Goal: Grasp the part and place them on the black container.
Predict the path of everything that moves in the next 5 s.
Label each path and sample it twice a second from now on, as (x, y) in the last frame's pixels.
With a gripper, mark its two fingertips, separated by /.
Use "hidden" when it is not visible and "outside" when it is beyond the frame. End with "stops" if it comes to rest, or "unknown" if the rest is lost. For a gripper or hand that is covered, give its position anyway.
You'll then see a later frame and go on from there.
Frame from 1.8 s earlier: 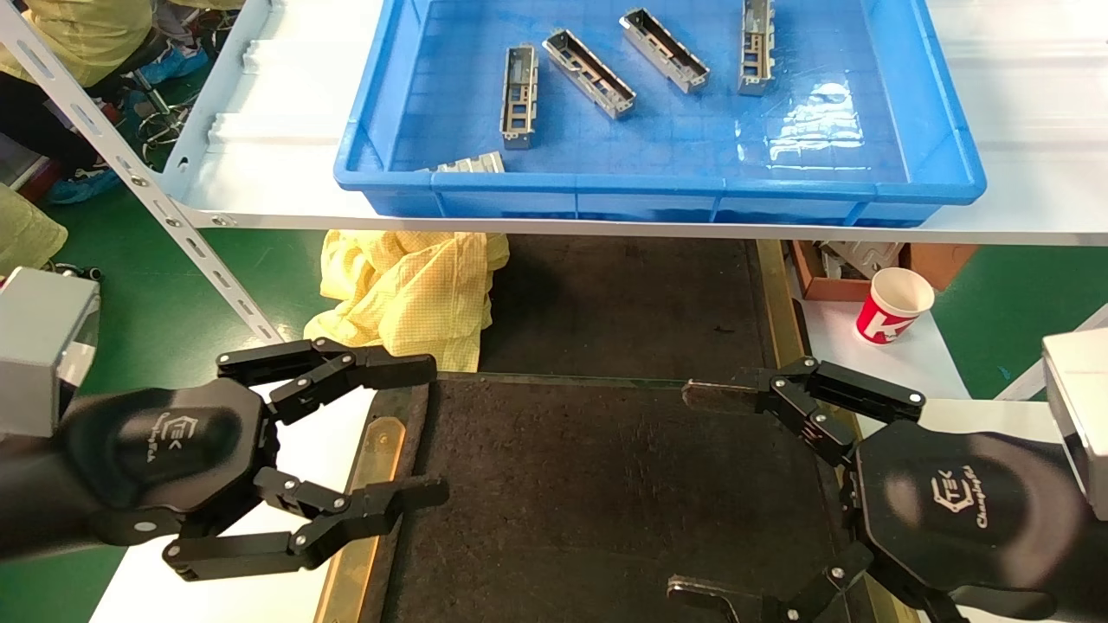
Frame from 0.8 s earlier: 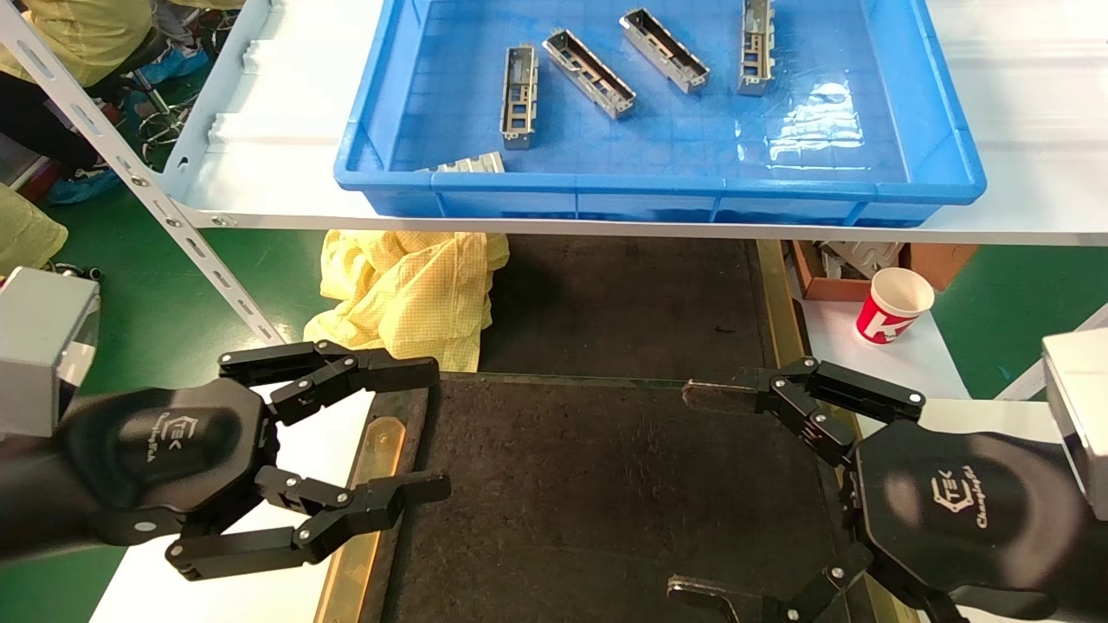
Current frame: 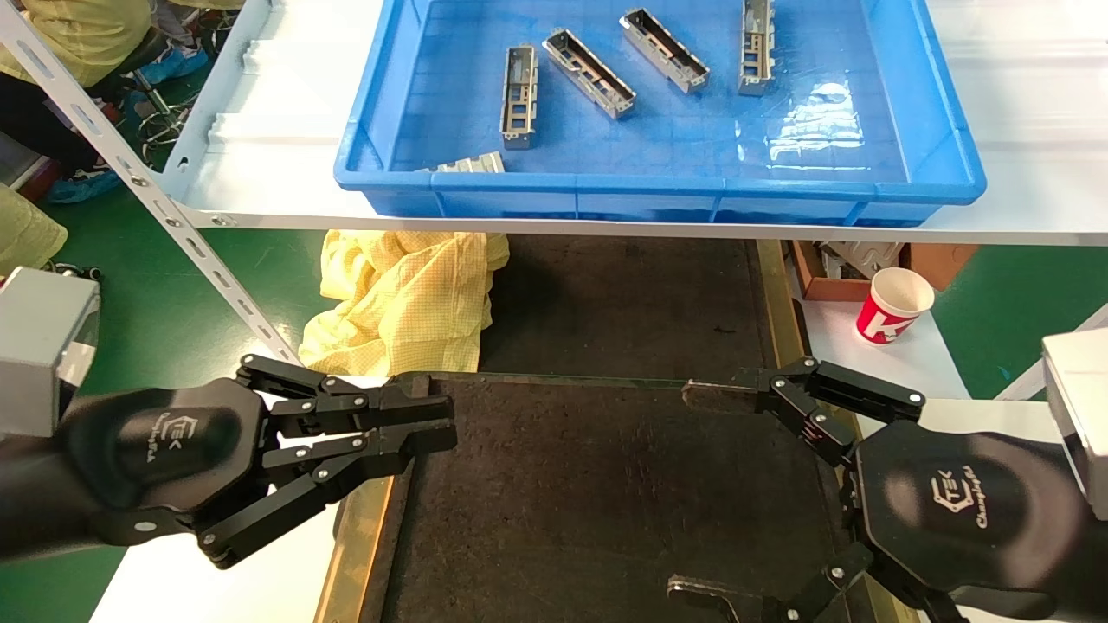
grey metal housing part: (757, 43) (757, 43) (757, 43) (757, 43) (757, 43) (757, 43) (757, 43) (757, 43) (757, 43) (748, 45) (745, 21)
left gripper: (452, 407)/(455, 436) (452, 415)/(454, 429) (447, 401)/(452, 446) (443, 386)/(451, 464) (438, 372)/(450, 481) (425, 358)/(438, 504) (420, 355)/(432, 514) stops
right gripper: (684, 393)/(668, 590) (684, 393)/(668, 590) (720, 275)/(688, 436) (755, 157)/(707, 281) (791, 40)/(727, 126) (806, 2)/(730, 50) (781, 0)/(704, 30) (784, 4)/(709, 23) (778, 19)/(713, 38) (767, 30)/(729, 43) (757, 9)/(729, 16)

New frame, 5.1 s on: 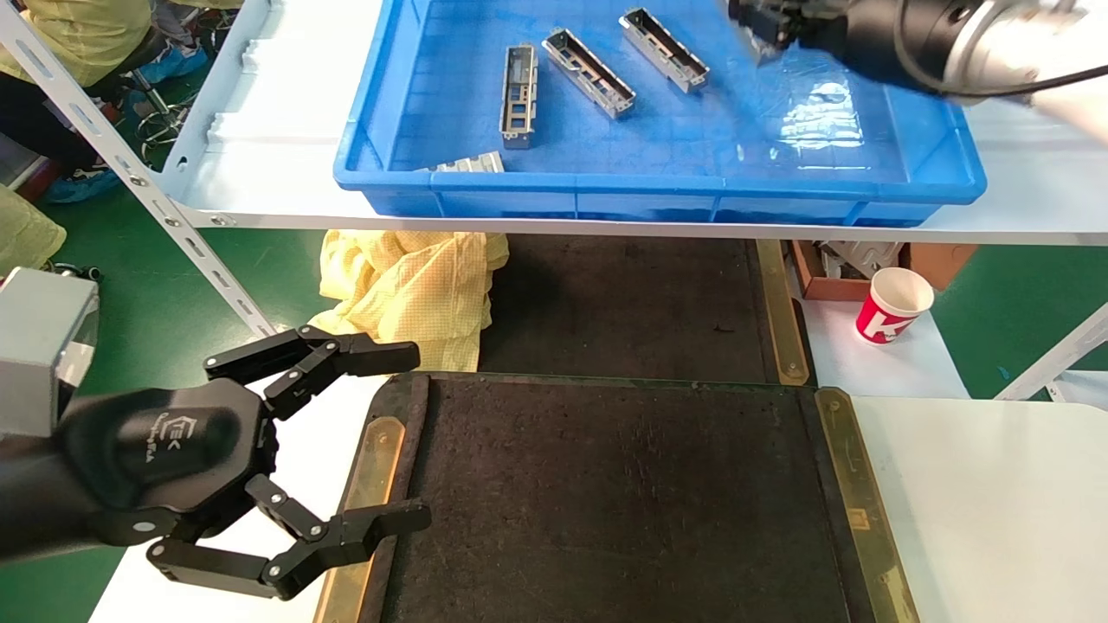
grey metal housing part: (746, 12) (757, 7) (743, 93) (642, 246) (557, 364) (504, 428) (499, 434) (493, 431) (476, 461) stops
right gripper: (757, 0)/(729, 7) (767, 0)/(743, 0) (758, 71)/(739, 99) (658, 223)/(647, 264) (567, 341)/(560, 385) (507, 406)/(500, 445) (497, 416)/(490, 451) (490, 415)/(483, 447) (474, 442)/(466, 476) (467, 449)/(460, 482) (467, 436)/(457, 479)

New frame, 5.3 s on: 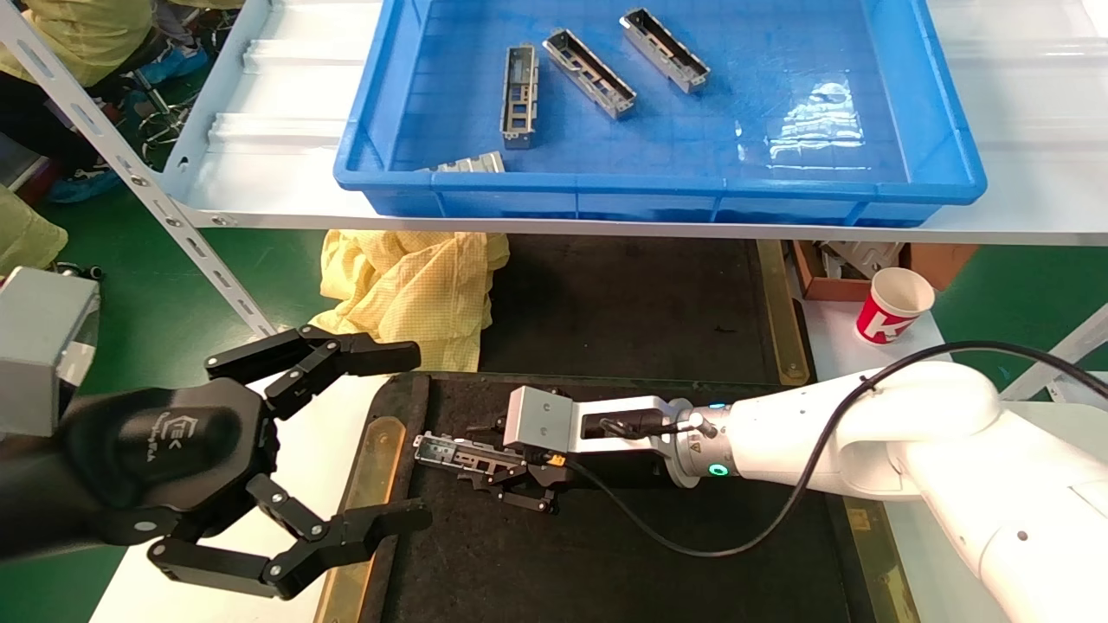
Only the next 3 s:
right gripper: (467, 427)/(455, 478) (476, 397)/(457, 483) (490, 380)/(464, 485) (518, 364)/(487, 477) (566, 350)/(533, 473) (628, 356)/(599, 507) (675, 387)/(657, 578)

